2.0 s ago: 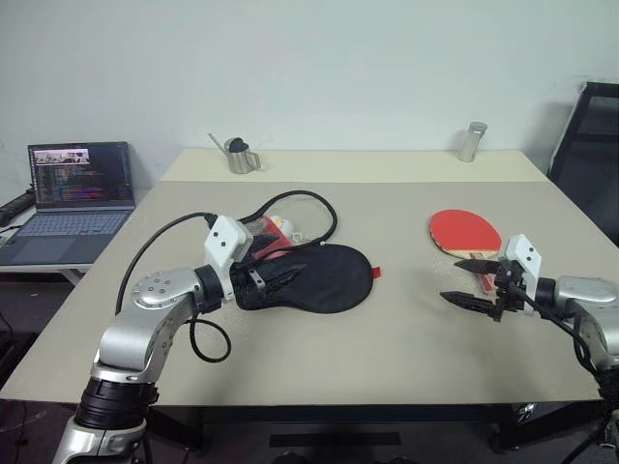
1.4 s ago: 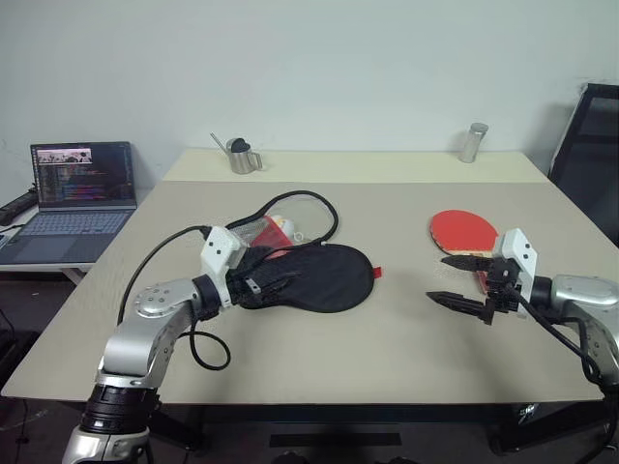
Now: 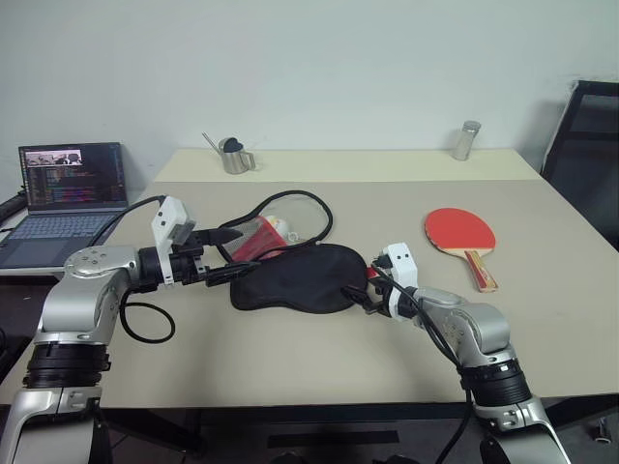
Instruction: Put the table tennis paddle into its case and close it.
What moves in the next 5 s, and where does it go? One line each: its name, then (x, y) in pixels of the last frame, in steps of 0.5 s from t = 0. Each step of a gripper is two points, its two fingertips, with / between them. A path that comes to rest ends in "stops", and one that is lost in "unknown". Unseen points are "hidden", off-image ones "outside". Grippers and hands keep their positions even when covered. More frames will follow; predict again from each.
black and red paddle case: (292, 257) (289, 257) (285, 257) (280, 256) (304, 254) (320, 249) (324, 249) (324, 250) (321, 250) (319, 247) (324, 250)
white duck zipper charm: (275, 228) (274, 228) (273, 228) (270, 228) (278, 229) (291, 230) stops
left gripper: (261, 263)/(243, 234) (261, 261)/(243, 232) (261, 260)/(244, 231) (261, 259)/(244, 230) (263, 264)/(246, 232) (272, 269)/(256, 235) (277, 270)/(262, 236) (282, 270)/(267, 236) stops
right gripper: (341, 289)/(362, 269) (341, 293)/(354, 281) (340, 298)/(346, 294) (327, 300)/(332, 296) (365, 278)/(369, 274) (389, 246)/(393, 242) (381, 258)/(390, 248) (364, 286)/(375, 271) (345, 294)/(353, 288) (320, 288)/(325, 284) (339, 293)/(343, 289)

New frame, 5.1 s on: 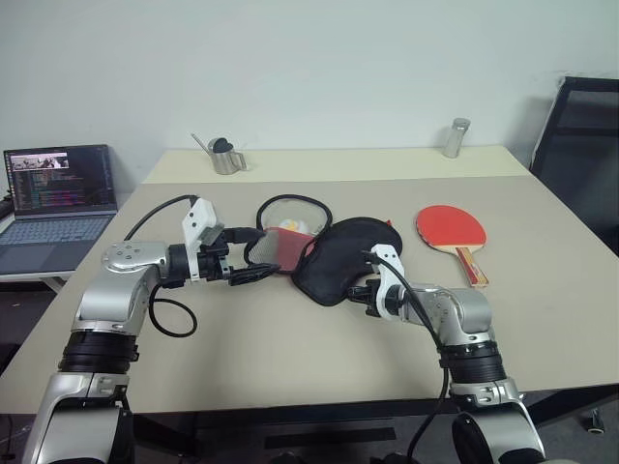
red table tennis paddle: (456, 236) (456, 236) (456, 236) (456, 236) (456, 236) (454, 236) (451, 235) (446, 234) (442, 225) (439, 194) (399, 191)
black and red paddle case: (325, 250) (344, 251) (346, 251) (346, 250) (345, 248) (344, 249) (342, 249) (339, 250) (335, 250) stops
left gripper: (281, 267)/(266, 234) (285, 269)/(270, 235) (288, 269)/(273, 236) (290, 270)/(276, 237) (293, 271)/(279, 238) (297, 267)/(282, 233) (300, 263)/(286, 227) (297, 263)/(283, 226) (294, 263)/(279, 227) (291, 262)/(276, 225) (288, 260)/(272, 224)
right gripper: (343, 294)/(347, 290) (393, 282)/(397, 278) (401, 276)/(409, 265) (403, 269)/(415, 249) (404, 262)/(422, 233) (418, 258)/(434, 231) (435, 257)/(448, 230) (445, 255)/(455, 234) (445, 250)/(456, 239) (443, 223)/(455, 214) (405, 224)/(418, 216)

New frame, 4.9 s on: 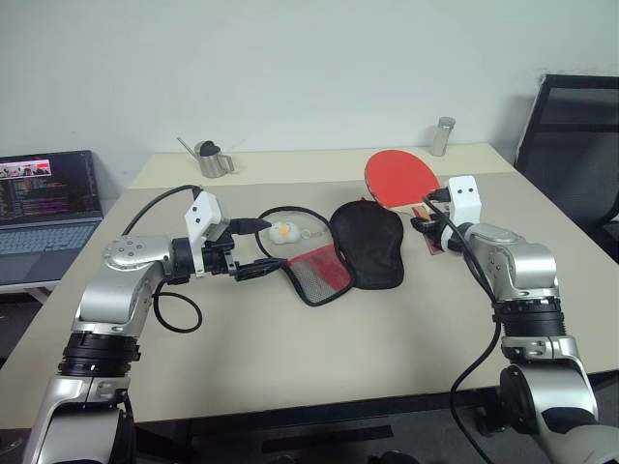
red table tennis paddle: (406, 188) (371, 202) (362, 227) (367, 228) (368, 230) (369, 232) (369, 233) (374, 232) (377, 232) (384, 233) (383, 233)
black and red paddle case: (334, 250) (334, 250) (334, 250) (334, 250) (334, 250) (335, 250) (335, 250) (339, 249) (343, 249) (369, 238) (381, 236)
white duck zipper charm: (284, 232) (284, 232) (284, 232) (284, 232) (285, 232) (287, 232) (286, 232) (291, 231) (294, 229) (300, 228) (299, 228)
left gripper: (288, 260)/(273, 224) (285, 261)/(269, 224) (284, 260)/(269, 224) (284, 260)/(269, 224) (282, 261)/(265, 226) (279, 263)/(261, 229) (262, 268)/(241, 240) (262, 278)/(242, 254) (294, 274)/(272, 252) (346, 239)/(326, 213) (362, 228)/(344, 199)
right gripper: (411, 221)/(424, 214) (382, 235)/(394, 227) (368, 259)/(380, 251) (368, 255)/(381, 248) (359, 249)/(377, 236) (349, 240)/(372, 221) (352, 250)/(377, 227) (367, 268)/(381, 229) (381, 260)/(397, 222) (412, 256)/(432, 220) (424, 253)/(449, 221)

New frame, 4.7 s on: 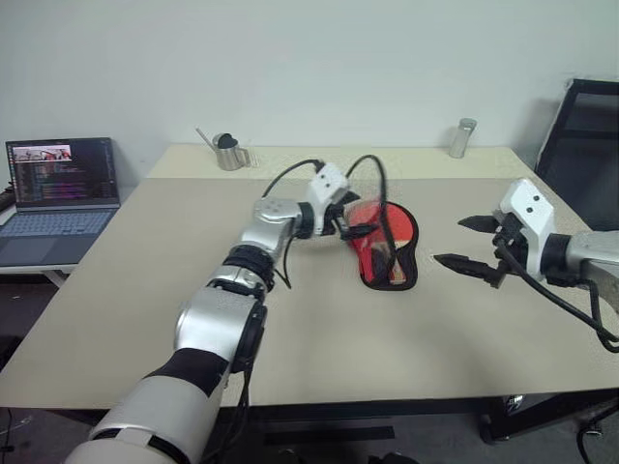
red table tennis paddle: (384, 233) (382, 233) (379, 232) (372, 231) (366, 231) (354, 238) (342, 255) (338, 284) (338, 309) stops
black and red paddle case: (382, 235) (381, 238) (379, 240) (372, 240) (366, 239) (354, 245) (343, 264) (339, 296) (340, 324) stops
white duck zipper charm: (300, 228) (298, 228) (295, 228) (289, 230) (283, 231) (278, 232) (278, 232) (286, 235) (292, 249) stops
left gripper: (379, 226)/(361, 197) (348, 230)/(329, 200) (317, 234)/(298, 204) (312, 231)/(293, 200) (311, 233)/(291, 201) (299, 259)/(283, 226) (288, 294)/(278, 258) (288, 324)/(282, 284) (288, 351)/(286, 307) (288, 354)/(285, 309) (286, 346)/(281, 304)
right gripper: (433, 256)/(458, 222) (416, 250)/(441, 219) (398, 243)/(425, 216) (386, 249)/(407, 231) (378, 252)/(390, 249) (367, 260)/(375, 261) (356, 278)/(362, 279) (351, 310)/(356, 311) (353, 338)/(358, 339) (354, 338)/(363, 336) (340, 320)/(358, 303)

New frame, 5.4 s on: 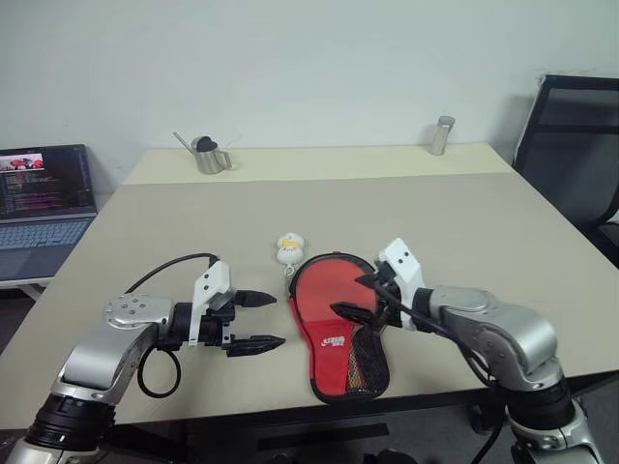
white duck zipper charm: (290, 249) (295, 248) (298, 247) (297, 246) (297, 246) (296, 243) (312, 229) (342, 226) (383, 234) (424, 242) (424, 255)
left gripper: (285, 340)/(278, 300) (291, 271)/(270, 245) (299, 239)/(273, 222) (308, 259)/(285, 243) (303, 254)/(288, 245) (301, 251)/(286, 242) (314, 238)/(301, 228) (340, 236)/(331, 225) (380, 244)/(374, 231) (420, 252)/(417, 238) (414, 254)/(407, 232)
right gripper: (330, 306)/(354, 279) (319, 300)/(344, 274) (316, 298)/(341, 273) (315, 295)/(341, 271) (319, 296)/(344, 274) (318, 306)/(341, 285) (323, 306)/(346, 286) (326, 308)/(348, 289) (325, 313)/(346, 293) (324, 317)/(344, 298) (320, 319)/(339, 300)

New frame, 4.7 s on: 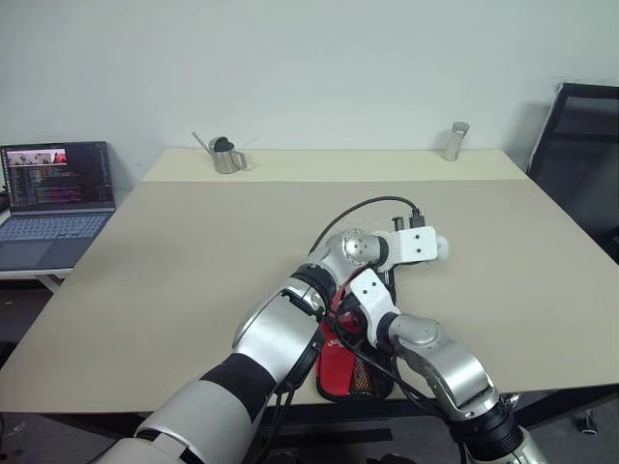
red table tennis paddle: (346, 310) (344, 312) (343, 312) (346, 311) (346, 312) (344, 312) (342, 312) (347, 313) (353, 314) (358, 315) (360, 316)
black and red paddle case: (349, 326) (346, 327) (345, 327) (348, 327) (348, 327) (346, 327) (344, 328) (349, 328) (355, 328) (360, 330) (362, 331)
white duck zipper charm: (432, 247) (419, 260) (416, 262) (420, 261) (419, 261) (416, 262) (413, 262) (427, 299) (445, 346) (458, 400) (453, 442)
left gripper: (427, 256)/(426, 242) (406, 252)/(395, 226) (365, 220)/(349, 191) (354, 258)/(345, 229) (359, 280)/(352, 251) (366, 293)/(359, 264) (372, 306)/(367, 276) (374, 311)/(366, 282) (379, 313)/(370, 284) (384, 315)/(375, 286) (386, 316)/(378, 288)
right gripper: (323, 318)/(342, 299) (317, 320)/(338, 300) (316, 318)/(337, 298) (336, 302)/(361, 274) (361, 292)/(379, 263) (386, 284)/(395, 257) (411, 276)/(411, 251) (428, 310)/(428, 292) (449, 355)/(448, 339) (467, 410)/(465, 394) (466, 450)/(464, 434)

